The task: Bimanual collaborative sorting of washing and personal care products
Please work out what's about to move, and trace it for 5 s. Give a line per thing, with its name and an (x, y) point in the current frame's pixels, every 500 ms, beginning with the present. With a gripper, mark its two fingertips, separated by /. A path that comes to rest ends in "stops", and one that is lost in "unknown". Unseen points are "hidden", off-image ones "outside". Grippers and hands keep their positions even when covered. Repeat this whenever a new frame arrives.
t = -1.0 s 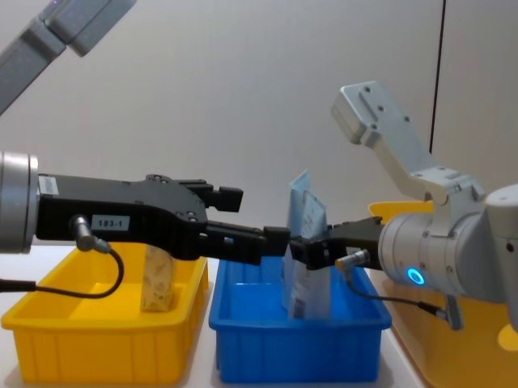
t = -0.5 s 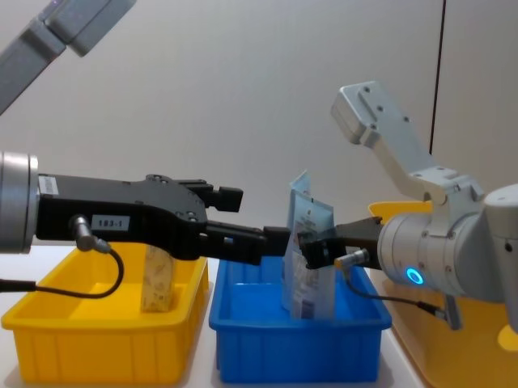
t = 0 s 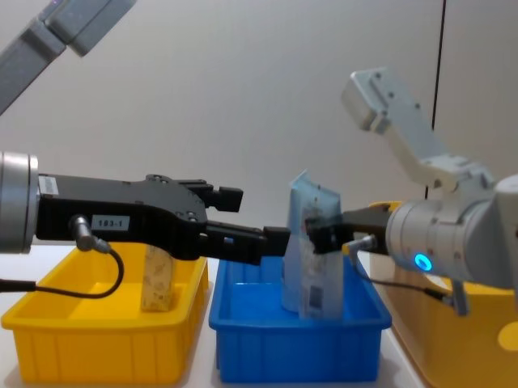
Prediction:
light blue and white tube: (321, 258) (351, 195) (386, 130) (421, 101) (455, 97) (467, 150) (472, 279) (479, 306) (480, 330) (480, 336) (480, 336)
right gripper: (308, 231)/(315, 226) (343, 164)/(349, 160) (382, 97)/(387, 94) (418, 67)/(424, 65) (451, 64)/(457, 63) (456, 65)/(469, 64) (444, 68)/(476, 67) (438, 69)/(478, 68) (423, 75)/(470, 72) (406, 103)/(457, 99) (390, 136)/(444, 132)

